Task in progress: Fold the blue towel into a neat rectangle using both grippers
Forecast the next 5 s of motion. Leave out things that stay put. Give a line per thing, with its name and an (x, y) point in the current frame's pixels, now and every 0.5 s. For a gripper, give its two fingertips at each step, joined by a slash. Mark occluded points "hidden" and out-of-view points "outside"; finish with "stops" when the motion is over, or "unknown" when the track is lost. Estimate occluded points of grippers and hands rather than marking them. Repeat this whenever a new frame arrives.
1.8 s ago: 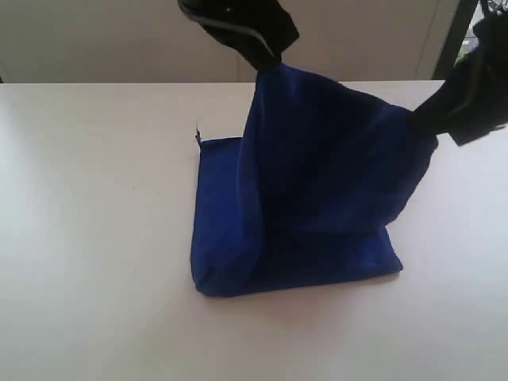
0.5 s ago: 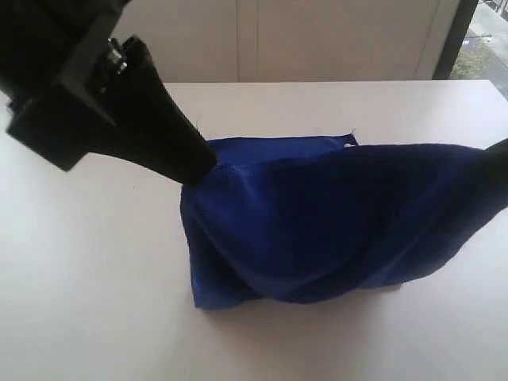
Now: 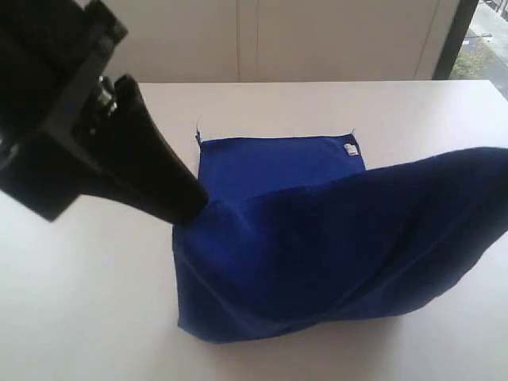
blue towel: (329, 235) (314, 260) (302, 256) (303, 248) (300, 244) (297, 244) (297, 235) (296, 230) (295, 217) (295, 217) (296, 224)
robot's left gripper: (185, 198)/(187, 201) (148, 200)/(150, 203) (161, 162)/(163, 165) (174, 146)/(176, 149) (173, 141)/(175, 143) (182, 137)/(184, 139) (186, 127)/(188, 129) (176, 121)/(178, 123) (176, 102)/(178, 104) (180, 117)/(183, 119) (187, 131)/(189, 133)
robot's right gripper: outside (502, 197)/(503, 196) (446, 164)/(447, 163) (419, 148)/(420, 147) (405, 148)/(406, 147) (400, 150)/(401, 149) (401, 140)/(402, 139) (398, 130)/(398, 129) (398, 103)/(399, 102) (391, 125)/(391, 124) (388, 133)/(389, 132)

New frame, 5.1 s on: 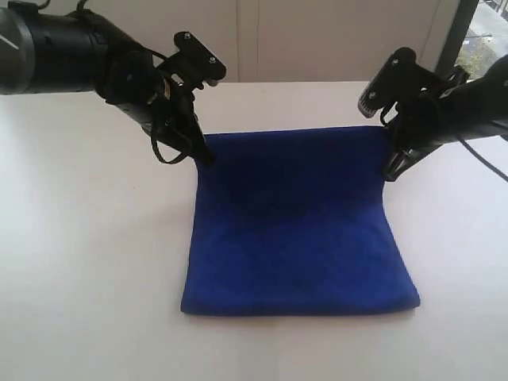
blue towel: (296, 225) (295, 230) (294, 230) (294, 230) (294, 230) (294, 230) (294, 230) (294, 230) (295, 225) (296, 210) (295, 203)
robot's left gripper: (188, 133)/(190, 135) (181, 157)/(183, 159) (187, 142)/(189, 144) (190, 133)/(192, 133) (216, 144)/(218, 144) (219, 146)/(234, 146) (220, 162)/(235, 162) (226, 160)/(228, 161) (226, 157)/(229, 157) (219, 105)/(222, 105) (209, 93)/(212, 93)
robot's right gripper: (388, 135)/(388, 134) (372, 158)/(372, 157) (372, 160)/(372, 159) (372, 160)/(372, 159) (372, 160)/(373, 159) (372, 160)/(373, 159) (372, 160)/(373, 159) (372, 160)/(373, 159) (372, 159)/(373, 158) (379, 120)/(380, 119) (376, 95)/(376, 94)

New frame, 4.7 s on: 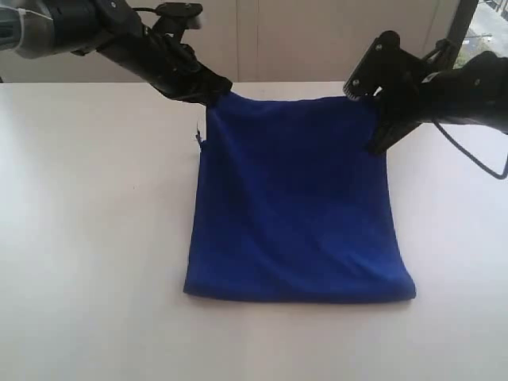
blue towel: (296, 203) (294, 202) (291, 201) (289, 200) (288, 203) (288, 207) stops
robot's left gripper: (215, 101)/(218, 101) (209, 96)/(212, 96) (207, 97)/(210, 97) (208, 112)/(210, 113) (207, 118)/(210, 118) (206, 126)/(209, 126) (199, 124)/(216, 125) (196, 128)/(218, 130) (204, 134)/(206, 134) (188, 144)/(191, 144) (204, 183)/(206, 183)
robot's right gripper: (378, 104)/(379, 103) (371, 100)/(372, 99) (368, 104)/(369, 103) (366, 120)/(367, 119) (360, 126)/(361, 126) (357, 128)/(362, 122) (354, 130)/(368, 112) (355, 124)/(371, 111) (350, 114)/(350, 114) (375, 128)/(375, 127) (373, 175)/(373, 175)

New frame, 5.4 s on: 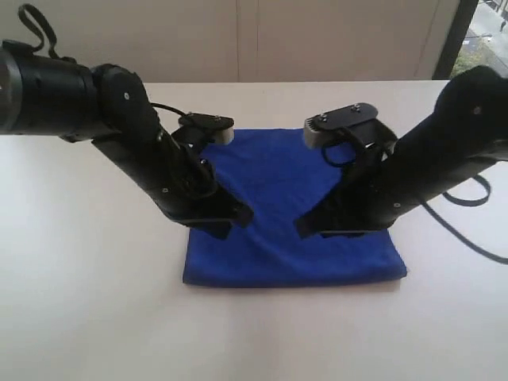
blue towel: (287, 210) (287, 210) (287, 210) (287, 210) (287, 210) (287, 210) (286, 212) (285, 215) (284, 217) (274, 223) (270, 226)
robot's left gripper: (225, 230)/(227, 230) (212, 265)/(214, 266) (209, 275)/(212, 276) (208, 276)/(210, 277) (206, 277)/(209, 277) (206, 277)/(209, 278) (205, 278)/(208, 279) (205, 280)/(207, 281) (198, 287)/(201, 288) (180, 292)/(183, 293) (172, 284)/(174, 286)
robot's right gripper: (324, 228)/(324, 228) (303, 267)/(303, 267) (307, 264)/(307, 264) (339, 277)/(339, 277) (347, 272)/(347, 272) (373, 274)/(373, 274) (390, 284)/(390, 284) (395, 284)/(396, 284) (398, 258)/(398, 258) (396, 255)/(396, 255) (393, 252)/(393, 252)

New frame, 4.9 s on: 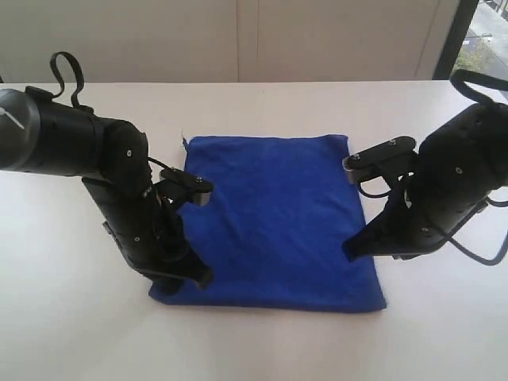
blue towel: (270, 226) (270, 227) (270, 227) (270, 227) (270, 227) (270, 227) (270, 227) (270, 227) (271, 226) (261, 240) (258, 233)
robot's left gripper: (174, 287)/(177, 288) (171, 275)/(174, 276) (147, 265)/(149, 266) (135, 264)/(136, 267) (159, 272)/(160, 275) (165, 271)/(165, 279) (166, 273)/(164, 308) (167, 280)/(165, 314) (169, 289)/(169, 295) (155, 320)/(155, 325) (140, 309)/(141, 315)
robot's right gripper: (394, 252)/(394, 252) (398, 246)/(398, 245) (415, 258)/(415, 258) (384, 273)/(385, 272) (376, 297)/(379, 284) (376, 307)/(377, 282) (375, 317)/(376, 291) (372, 327)/(372, 289) (371, 313)/(371, 306) (383, 310)/(383, 308) (381, 292)/(382, 290)

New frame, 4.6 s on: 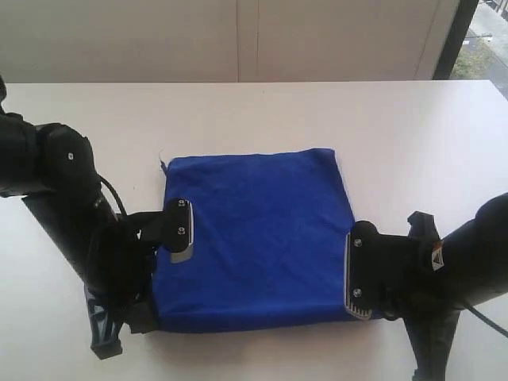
blue towel: (260, 243) (257, 231) (255, 219) (255, 210) (252, 204) (247, 198) (249, 191) (250, 181) (249, 175) (247, 165) (246, 157)
robot's left gripper: (151, 323)/(151, 328) (142, 299)/(142, 304) (153, 239)/(155, 244) (159, 202)/(161, 207) (158, 171)/(161, 176) (154, 156)/(156, 161) (163, 151)/(166, 155) (173, 121)/(175, 125) (165, 116)/(169, 120) (175, 114)/(178, 118) (167, 100)/(170, 104)
robot's right gripper: (387, 311)/(387, 310) (380, 288)/(380, 287) (363, 227)/(364, 225) (348, 195)/(348, 193) (352, 171)/(352, 170) (340, 160)/(341, 159) (343, 148)/(343, 147) (338, 131)/(338, 130) (330, 127)/(330, 126) (336, 116)/(336, 115) (333, 118)/(334, 117)

